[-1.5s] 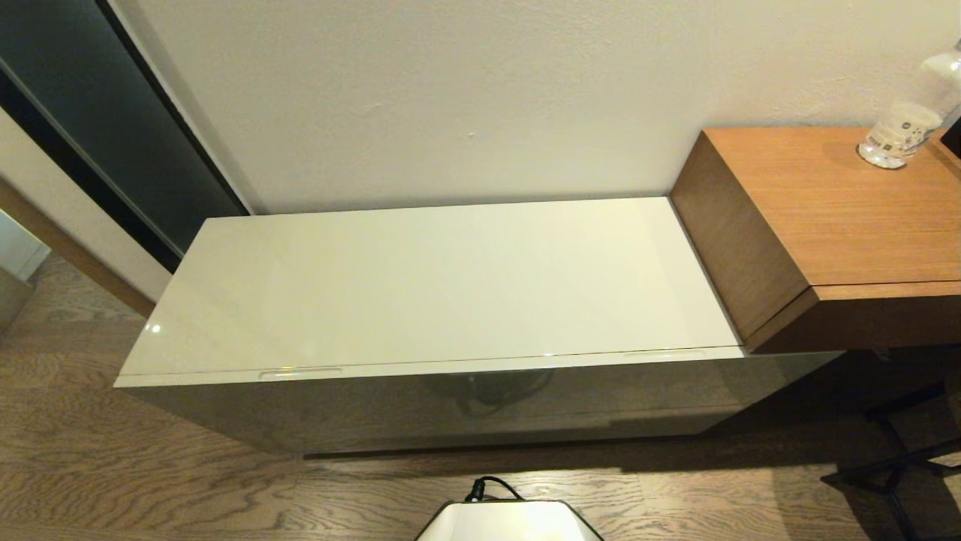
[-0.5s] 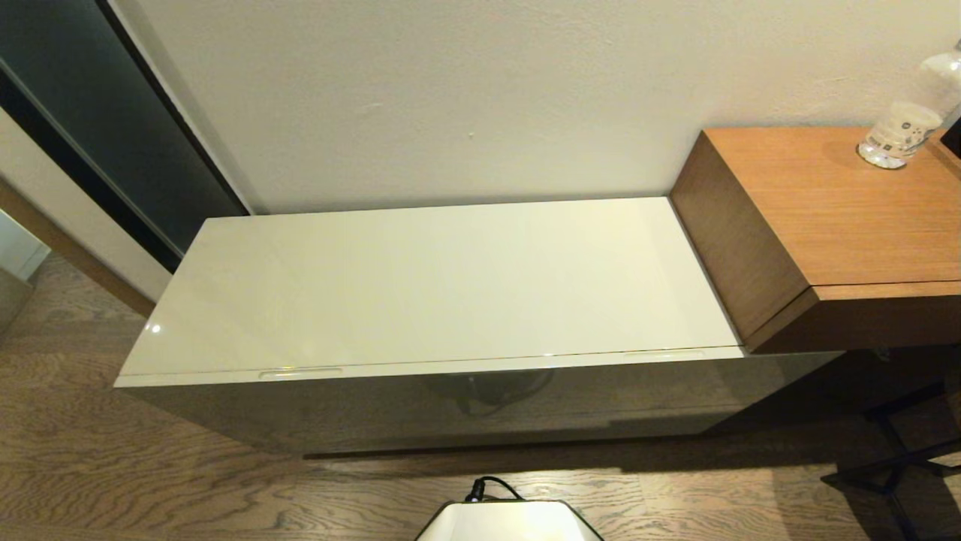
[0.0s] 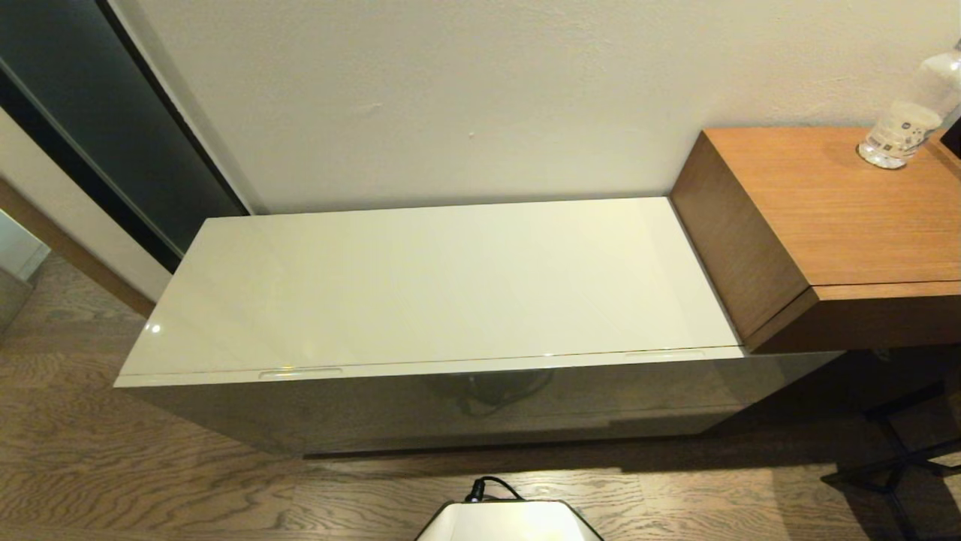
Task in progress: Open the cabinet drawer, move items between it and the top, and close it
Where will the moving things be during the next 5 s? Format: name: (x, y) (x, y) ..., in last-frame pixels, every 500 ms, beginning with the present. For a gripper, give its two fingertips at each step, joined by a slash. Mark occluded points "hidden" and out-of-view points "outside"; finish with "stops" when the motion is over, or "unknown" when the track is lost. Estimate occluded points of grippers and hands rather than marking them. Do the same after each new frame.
robot's left gripper: outside outside outside outside outside outside (14, 441)/(19, 440) (157, 372)/(161, 372) (216, 364)/(220, 364) (243, 357)/(246, 357) (258, 376)/(261, 376)
robot's right gripper: outside outside outside outside outside outside outside (933, 408)/(935, 408) (734, 375)/(736, 375) (678, 343)/(680, 343) (665, 342)/(667, 341)

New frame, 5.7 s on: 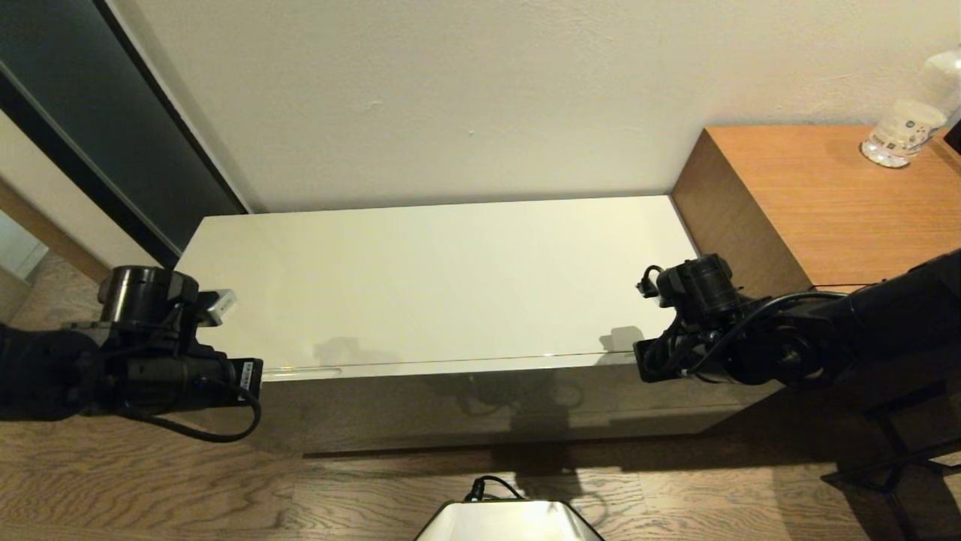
glossy white cabinet drawer: (478, 386) (478, 386) (478, 386) (478, 386) (478, 386) (478, 387) (478, 388) (478, 392) (479, 397) (479, 403) (481, 410)
robot's left gripper: (269, 373)/(272, 373) (276, 377)/(279, 377) (283, 373)/(285, 373) (286, 365)/(289, 365) (293, 367)/(295, 367) (295, 372)/(298, 372) (295, 382)/(298, 382) (294, 394)/(297, 394) (292, 402)/(294, 402) (292, 411)/(295, 411) (293, 422)/(296, 422)
robot's right gripper: (660, 348)/(662, 348) (659, 348)/(661, 348) (658, 349)/(660, 349) (656, 351)/(658, 351) (656, 352)/(658, 351) (656, 354)/(658, 353) (655, 362)/(657, 362) (659, 370)/(661, 370) (666, 379)/(668, 378) (671, 393)/(673, 393) (677, 402)/(679, 402)

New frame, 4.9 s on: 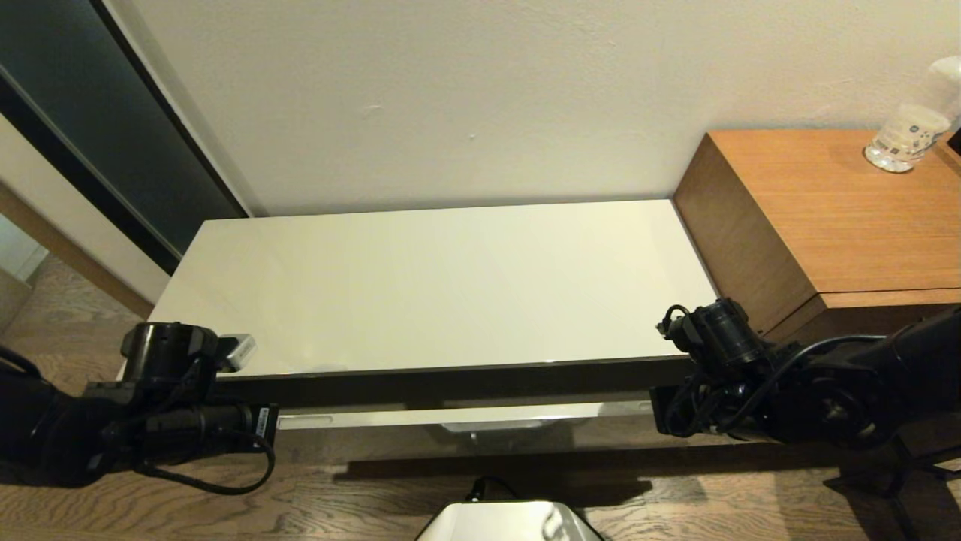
glossy white cabinet drawer: (480, 409) (482, 417) (484, 425) (485, 433) stops
robot's left gripper: (293, 420)/(295, 420) (295, 441)/(297, 441) (293, 461)/(296, 461) (289, 479)/(291, 480) (277, 486)/(280, 487) (254, 406)/(258, 406) (235, 444)/(239, 444) (240, 509)/(243, 509) (262, 537)/(265, 537) (279, 531)/(282, 531) (285, 532)/(288, 532)
robot's right gripper: (676, 400)/(678, 400) (684, 419)/(686, 419) (689, 436)/(691, 436) (698, 449)/(700, 449) (709, 446)/(712, 446) (720, 384)/(722, 384) (742, 399)/(745, 399) (742, 456)/(744, 456) (733, 504)/(735, 504) (719, 514)/(721, 514) (705, 518)/(707, 518)

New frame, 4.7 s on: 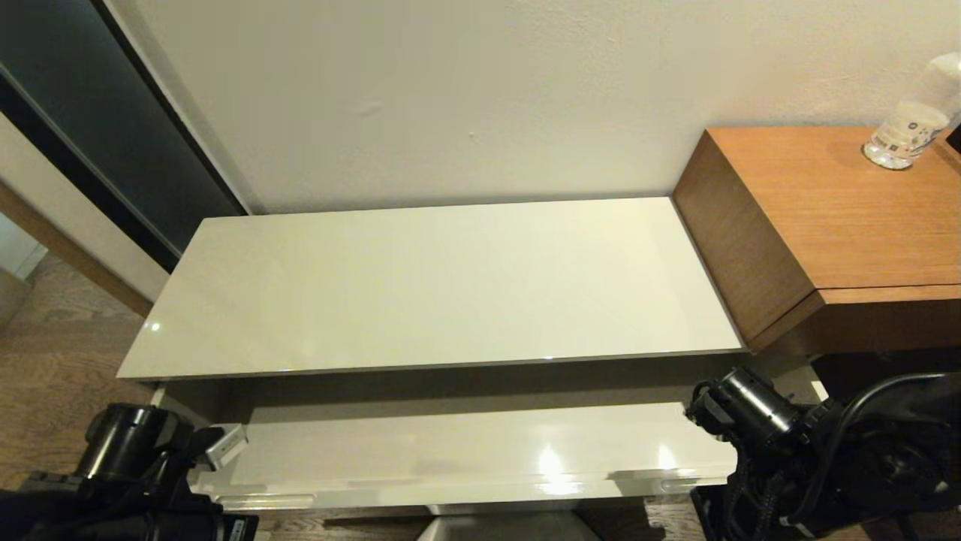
glossy white cabinet drawer: (485, 436) (485, 436) (485, 433) (484, 431) (483, 428) (482, 421) (481, 408) (478, 394) stops
robot's left gripper: (284, 529)/(287, 529) (286, 529)/(289, 529) (288, 531)/(291, 531) (291, 530)/(294, 530) (303, 509)/(306, 509) (315, 484)/(317, 484) (324, 439)/(327, 439) (326, 411)/(328, 411) (325, 386)/(327, 386) (317, 380)/(319, 379) (303, 373)/(306, 373)
robot's right gripper: (712, 515)/(715, 515) (694, 510)/(697, 510) (678, 500)/(681, 500) (672, 492)/(674, 492) (665, 479)/(667, 479) (654, 462)/(656, 462) (641, 439)/(643, 440) (629, 405)/(631, 405) (625, 368)/(627, 368) (630, 359)/(632, 359) (651, 331)/(653, 331)

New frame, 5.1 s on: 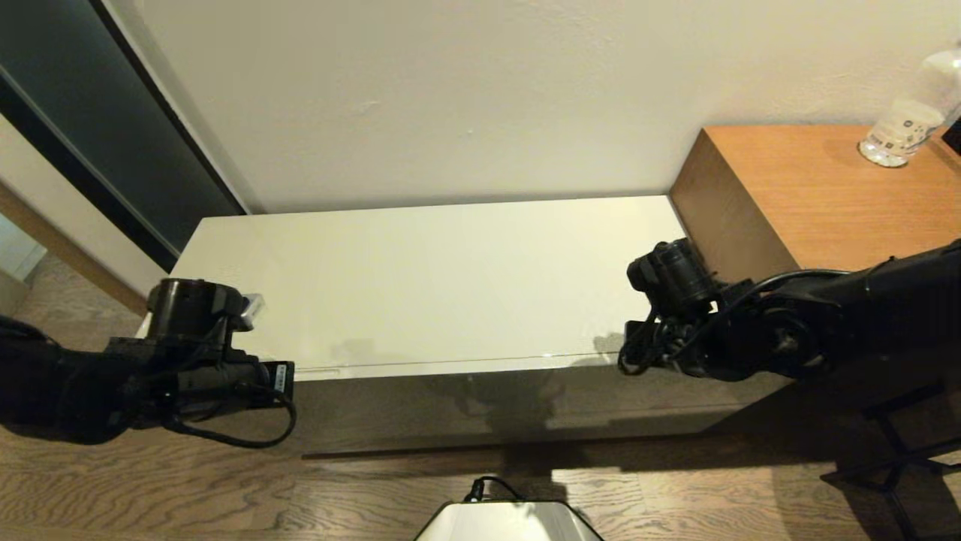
robot's left gripper: (298, 373)/(301, 372) (214, 392)/(218, 392) outside outside outside outside outside outside outside outside outside
robot's right gripper: (658, 331)/(660, 331) (806, 331)/(809, 331) outside outside outside outside outside outside stops

